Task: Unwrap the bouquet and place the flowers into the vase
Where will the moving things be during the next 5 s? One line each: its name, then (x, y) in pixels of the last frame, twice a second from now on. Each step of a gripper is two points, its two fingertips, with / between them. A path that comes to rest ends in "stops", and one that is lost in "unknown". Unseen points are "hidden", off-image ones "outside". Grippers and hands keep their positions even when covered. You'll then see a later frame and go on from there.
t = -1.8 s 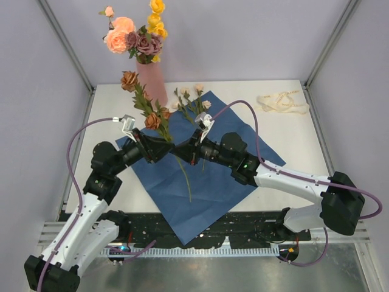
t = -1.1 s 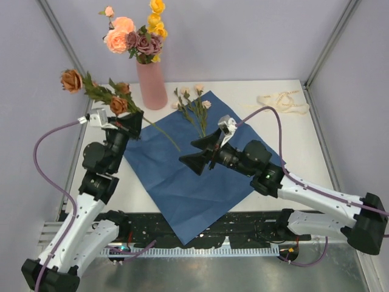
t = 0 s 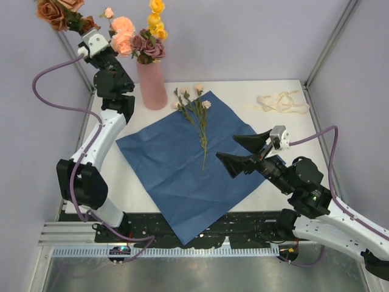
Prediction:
brown rose stem: (76, 21) (72, 18) (91, 17) (106, 36) (121, 55) (124, 53) stops
mauve rose bunch: (148, 49) (149, 47) (159, 60) stops
peach flower stem: (122, 35) (124, 33) (136, 33) stops
robot's left gripper: (87, 34)/(87, 33) (91, 28)/(92, 28) (108, 26)/(109, 26) (115, 40)/(128, 36) (127, 64)/(149, 63) (130, 87)/(151, 86) (136, 111)/(155, 113) (137, 145)/(156, 153) (133, 150)/(152, 156) (133, 150)/(152, 156) (140, 153)/(156, 155)
robot's right gripper: (216, 152)/(231, 136) (217, 151)/(232, 135) (215, 149)/(230, 133) (213, 149)/(229, 134) (211, 149)/(226, 134) (207, 144)/(224, 138) (205, 142)/(223, 140) (200, 142)/(210, 140) (201, 148)/(208, 147) (204, 150)/(205, 150) (203, 151)/(204, 151)

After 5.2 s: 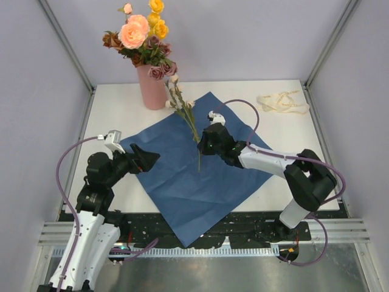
cream rose stem: (185, 113) (158, 129) (130, 135) (121, 117) (98, 72) (75, 26) (103, 17) (110, 18) (115, 18) (113, 16) (117, 14)
mauve rose bunch: (159, 59) (159, 59) (159, 59) (159, 59) (159, 59) (159, 59) (159, 59) (163, 59) (168, 58) stops
peach flower stem: (134, 32) (134, 32) (134, 32) (134, 32) (134, 32) (134, 32) (136, 31) (142, 30) (147, 29) stops
robot's left gripper: (145, 155)/(159, 154) (157, 156)/(166, 153) (160, 153)/(164, 154) (156, 146)/(156, 146) (121, 89)/(122, 89) (103, 36)/(103, 36) (116, 23)/(117, 23) (119, 24)/(120, 23) (121, 24)/(121, 24) (126, 25)/(126, 25) (126, 24)/(126, 24)
robot's right gripper: (199, 146)/(199, 146) (185, 164)/(186, 164) (170, 176)/(171, 175) (165, 174)/(175, 166) (191, 157)/(203, 145) (209, 148)/(224, 137) (214, 138)/(232, 127) (212, 133)/(231, 124) stops

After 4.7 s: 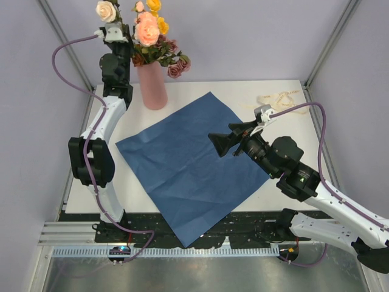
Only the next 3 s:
cream rose stem: (114, 15) (119, 12) (122, 15) (128, 24) (132, 30) (133, 32) (134, 34)
robot's left gripper: (126, 24)/(126, 24) (127, 22)/(128, 22) (132, 30)/(133, 30) (132, 45)/(146, 46) (126, 53)/(146, 55) (126, 73)/(146, 75) (136, 100)/(154, 104)
robot's right gripper: (210, 133)/(229, 124) (210, 132)/(229, 123) (211, 131)/(229, 122) (210, 132)/(227, 124) (214, 133)/(230, 124) (217, 137)/(232, 128) (224, 143)/(244, 137)

